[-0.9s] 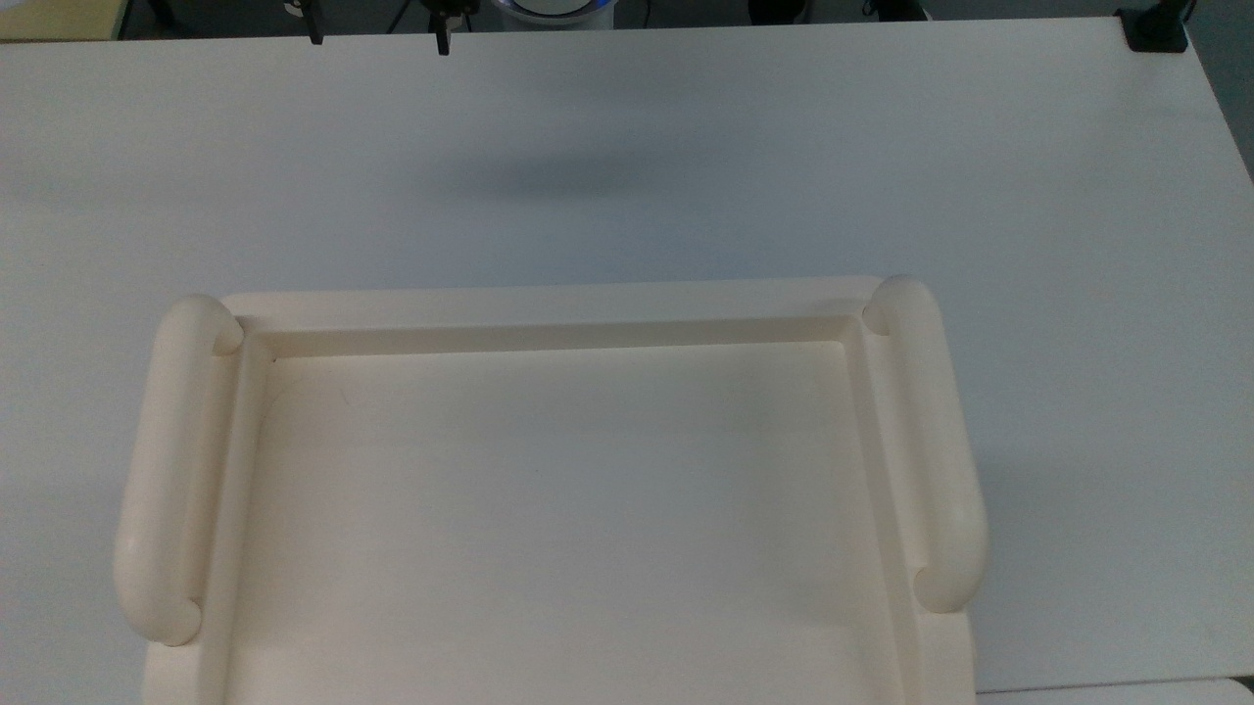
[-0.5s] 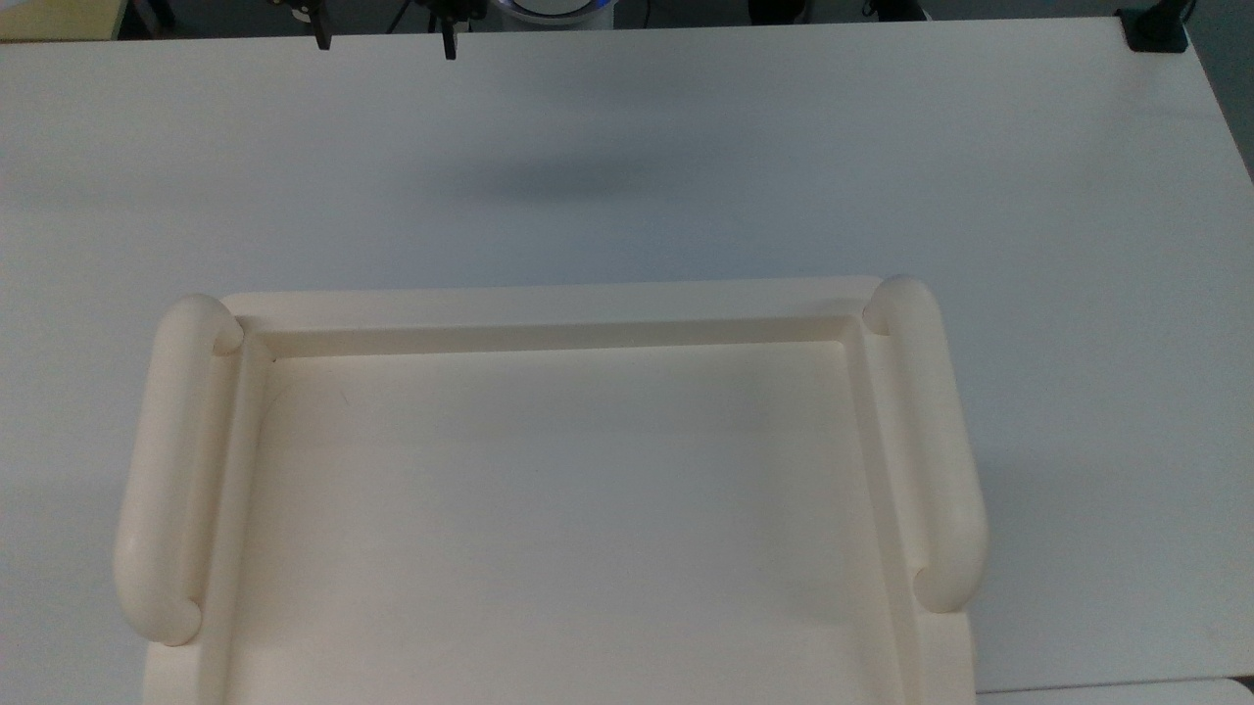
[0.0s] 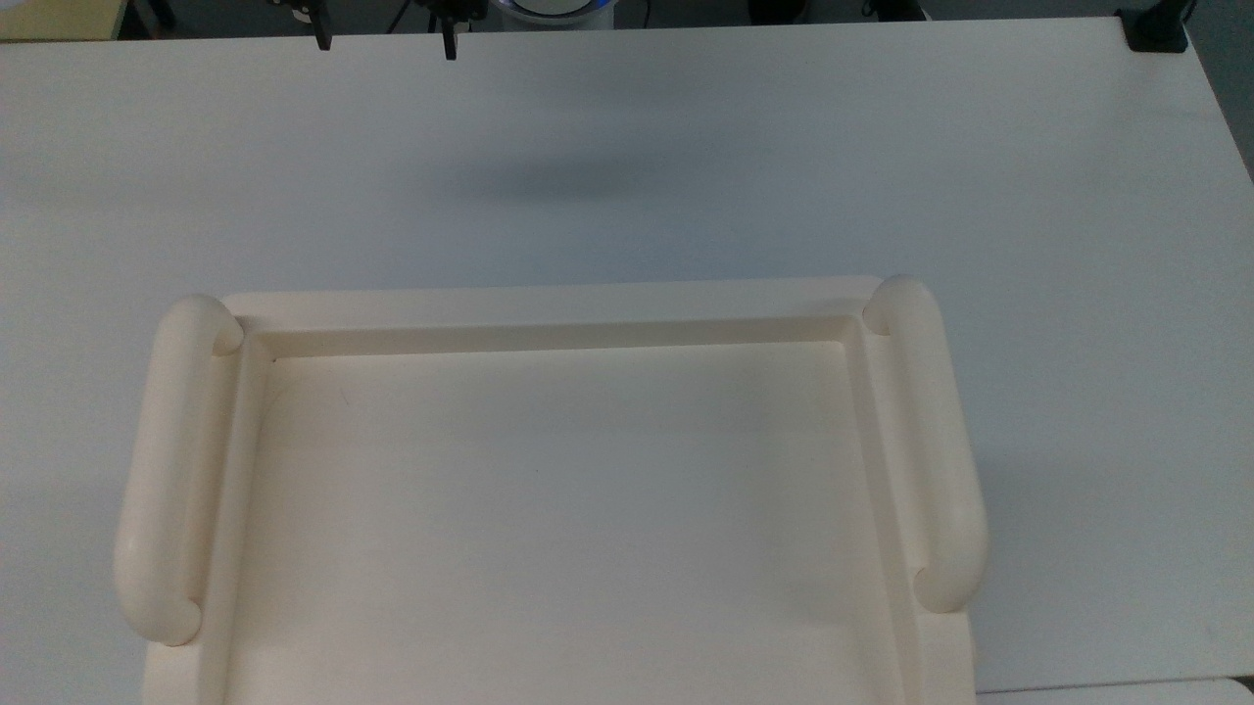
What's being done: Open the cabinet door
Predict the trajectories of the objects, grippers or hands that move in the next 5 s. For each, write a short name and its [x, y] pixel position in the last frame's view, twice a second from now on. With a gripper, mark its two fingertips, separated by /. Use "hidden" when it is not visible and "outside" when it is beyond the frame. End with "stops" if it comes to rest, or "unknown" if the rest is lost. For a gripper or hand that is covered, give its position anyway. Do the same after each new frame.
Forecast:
gripper: [337, 49]/[450, 59] [390, 67]/[505, 67] [514, 168]/[637, 166] [584, 267]/[716, 269] [604, 330]/[736, 340] [644, 328]/[778, 338] [697, 339]/[812, 346] [722, 357]/[799, 362] [734, 365]/[770, 368] [728, 336]/[749, 339] [620, 218]/[703, 237]

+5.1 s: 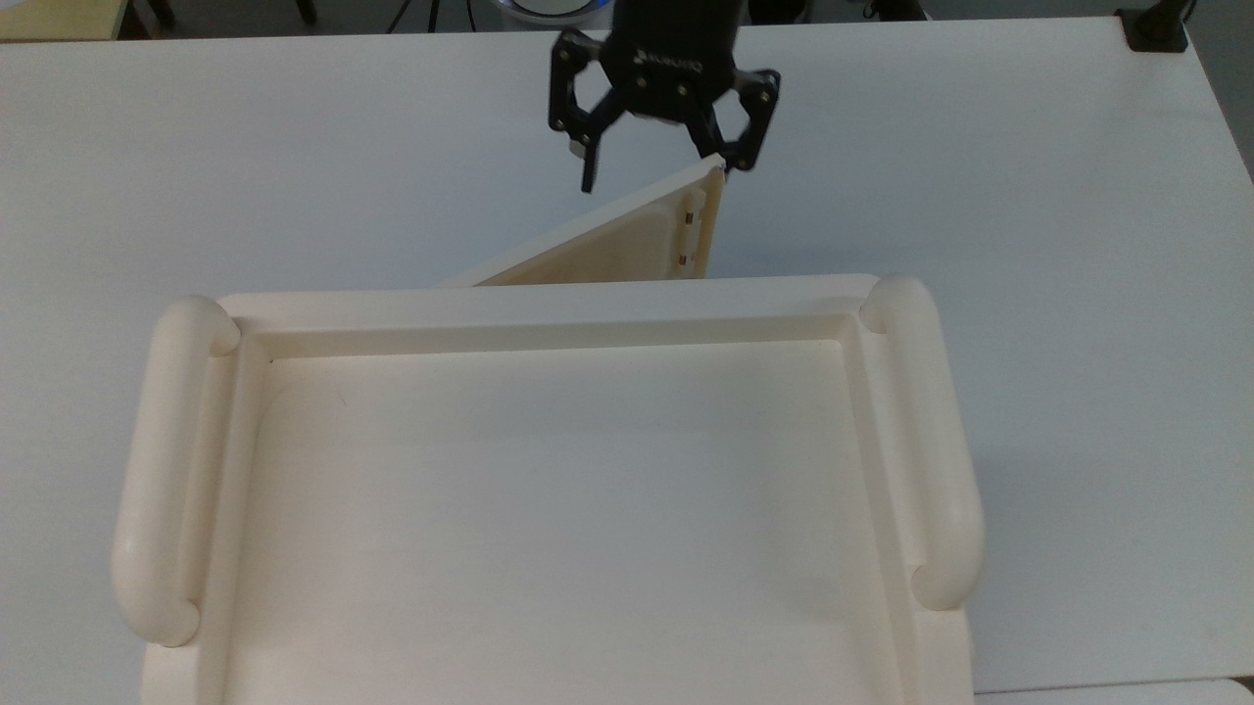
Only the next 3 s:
cream cabinet door: [537, 298] [501, 262] [473, 242] [455, 234] [368, 215] [327, 221] [319, 221]
gripper: [595, 192]/[693, 215] [537, 15]/[665, 34] [624, 51]/[761, 56] [620, 113]/[747, 120] [503, 109]/[623, 126] [493, 120]/[607, 138] [426, 92]/[536, 102]

